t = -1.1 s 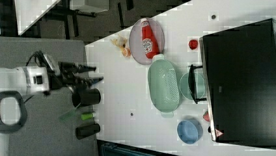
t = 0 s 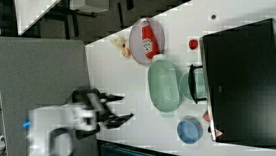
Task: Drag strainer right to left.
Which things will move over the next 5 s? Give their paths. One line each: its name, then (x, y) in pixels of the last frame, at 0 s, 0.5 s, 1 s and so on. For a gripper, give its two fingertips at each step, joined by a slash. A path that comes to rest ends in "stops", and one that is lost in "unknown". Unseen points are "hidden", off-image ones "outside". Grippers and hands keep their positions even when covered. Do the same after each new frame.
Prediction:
green oval strainer: (164, 86) (164, 86) (164, 86) (162, 87) (157, 91) (152, 95) (145, 96) (136, 95) (130, 95) (124, 95) (119, 96)
black robot gripper: (124, 97)/(133, 115) (148, 88)/(153, 106) (155, 79)/(159, 97) (156, 80)/(160, 96) (152, 83)/(155, 99) (148, 86)/(150, 101) (141, 87)/(143, 102) (133, 86)/(135, 101) (128, 87)/(129, 101) (124, 88)/(125, 102) (120, 89)/(121, 103)

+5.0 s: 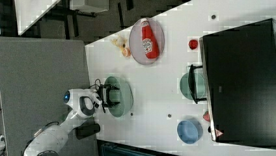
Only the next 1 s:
black robot gripper: (119, 89)/(120, 103) (114, 90)/(116, 103) (109, 91)/(112, 104)

